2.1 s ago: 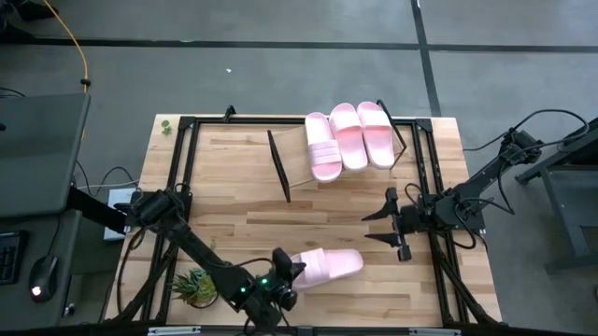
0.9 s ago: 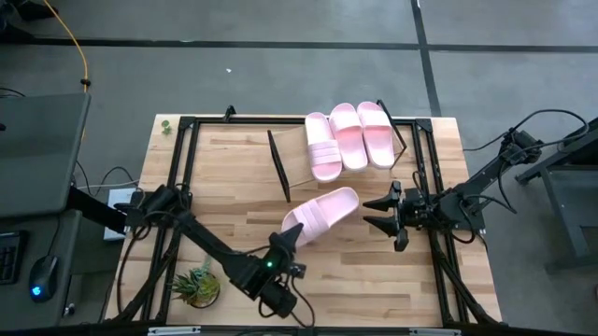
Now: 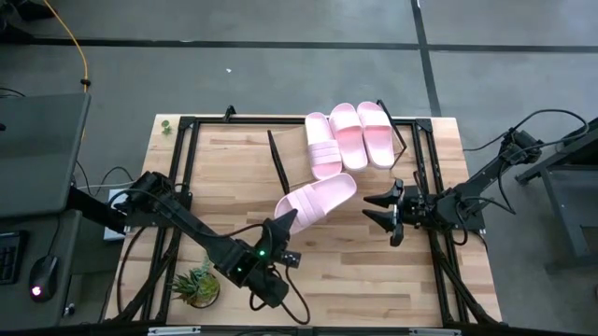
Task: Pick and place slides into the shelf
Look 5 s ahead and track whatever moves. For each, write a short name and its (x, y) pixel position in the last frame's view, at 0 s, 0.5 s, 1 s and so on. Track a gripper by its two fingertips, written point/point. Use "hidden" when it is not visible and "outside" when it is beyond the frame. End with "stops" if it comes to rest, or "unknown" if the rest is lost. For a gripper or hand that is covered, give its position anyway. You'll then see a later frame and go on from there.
pink slide with ribbed strap: (315, 203) (324, 196) (325, 197) (318, 189) (318, 187) (323, 191) (325, 190) (324, 192) (329, 195) (328, 191) (327, 183)
robot's left gripper: (296, 209)/(296, 209) (300, 203)/(300, 203) (300, 201)/(300, 201) (294, 195)/(294, 195) (296, 188)/(296, 188) (307, 195)/(307, 195) (307, 195)/(307, 195) (309, 196)/(309, 196) (312, 200)/(312, 200) (312, 200)/(312, 200) (309, 193)/(310, 199)
robot's right gripper: (362, 211)/(363, 200) (361, 208)/(365, 194) (363, 200)/(367, 187) (373, 181)/(379, 170) (372, 189)/(371, 182) (368, 182)/(367, 178) (366, 182)/(365, 179) (361, 180)/(361, 176) (352, 180)/(352, 177) (351, 176)/(351, 176) (348, 166)/(348, 165)

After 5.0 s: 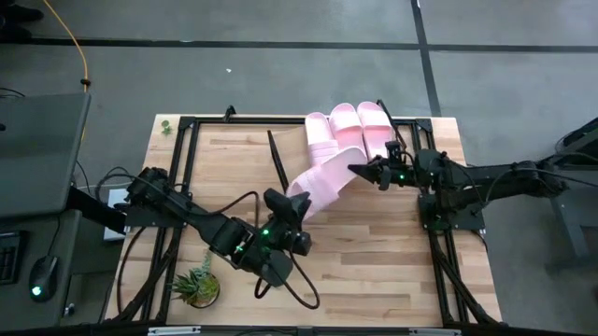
pink slide with ribbed strap: (327, 183) (328, 170) (319, 157) (303, 144) (301, 134) (299, 142) (298, 150) (300, 152) (298, 154) stops
robot's left gripper: (309, 193)/(310, 199) (301, 190)/(303, 199) (292, 191)/(294, 202) (277, 188)/(278, 200) (270, 185)/(271, 197) (261, 175)/(262, 188) stops
robot's right gripper: (348, 166)/(348, 165) (353, 146)/(353, 146) (334, 138)/(334, 136) (313, 121)/(313, 120) (308, 111)/(307, 110) (305, 119)/(304, 118) (304, 127)/(303, 126) (305, 127)/(305, 126) (302, 132)/(301, 129) (300, 133)/(301, 126) (300, 129)/(303, 123)

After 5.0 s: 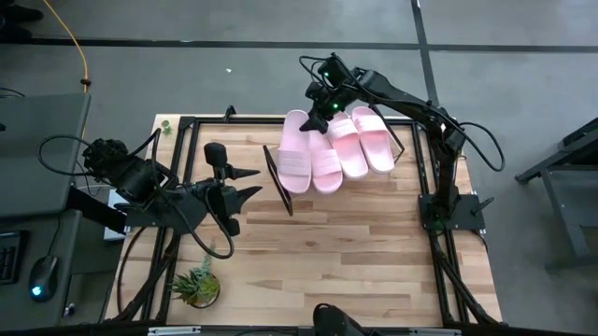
robot's right gripper: (300, 129)/(303, 123) (299, 129)/(302, 122) (299, 129)/(302, 122) (299, 129)/(302, 122) (299, 129)/(302, 122) (299, 128)/(302, 122) (306, 136)/(308, 129) (302, 138)/(303, 132) (304, 137)/(304, 136) (306, 136)/(306, 135) (299, 137)/(299, 136)

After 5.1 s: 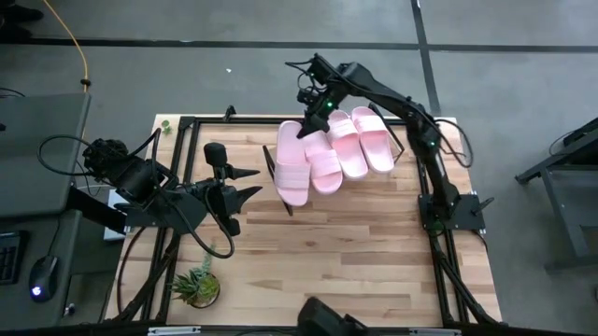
robot's left gripper: (260, 172)/(262, 185) (260, 173)/(261, 185) (259, 173)/(261, 186) (259, 173)/(261, 186) (258, 173)/(260, 186) (257, 170)/(259, 183) (255, 165)/(258, 178) (253, 163)/(256, 175) (248, 161)/(250, 173) stops
robot's right gripper: (298, 138)/(297, 137) (303, 143)/(303, 142) (300, 141)/(299, 139) (301, 137)/(301, 127) (300, 131)/(300, 119) (292, 164)/(290, 155) (289, 168)/(289, 167) (288, 178)/(288, 178) (293, 177)/(293, 177) (295, 183)/(295, 183) (292, 177)/(292, 177)

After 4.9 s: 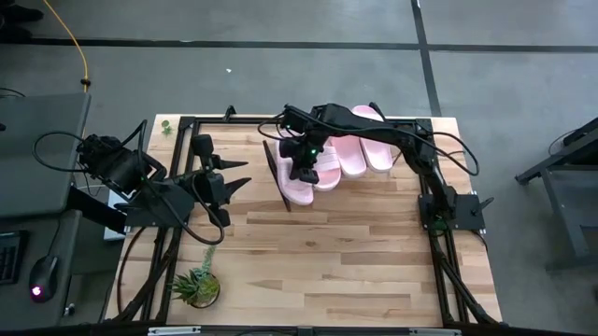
robot's left gripper: (248, 164)/(251, 176) (248, 164)/(251, 176) (248, 164)/(251, 176) (248, 164)/(250, 176) (247, 162)/(249, 175) (240, 156)/(243, 169) (215, 147)/(217, 160) (211, 149)/(212, 162) (209, 152)/(210, 165) (209, 156)/(211, 168) (207, 160)/(208, 172)
robot's right gripper: (293, 179)/(293, 179) (295, 167)/(295, 167) (297, 175)/(297, 175) (313, 176)/(313, 176) (313, 182)/(312, 175) (304, 179)/(303, 167) (310, 168)/(309, 155) (329, 159)/(327, 145) (349, 162)/(347, 149) (376, 164)/(374, 150) (392, 173)/(389, 159)

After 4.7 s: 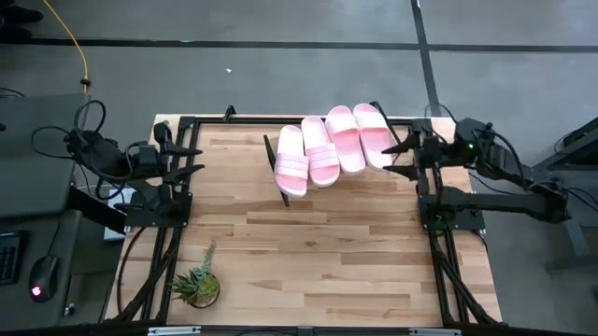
robot's left gripper: (205, 154)/(207, 166) (209, 165)/(210, 177) (216, 172)/(216, 183) (214, 173)/(214, 184) (215, 179)/(214, 190) (217, 179)/(217, 187) (218, 171)/(219, 184) (237, 166)/(239, 179) (231, 160)/(233, 172) (222, 165)/(222, 176) (219, 165)/(220, 176)
robot's right gripper: (381, 166)/(380, 153) (395, 180)/(390, 166) (397, 193)/(391, 180) (392, 201)/(387, 188) (387, 200)/(383, 187) (387, 201)/(383, 188) (385, 197)/(382, 184) (385, 197)/(382, 183) (384, 197)/(382, 183) (390, 197)/(387, 184) (399, 195)/(396, 182)

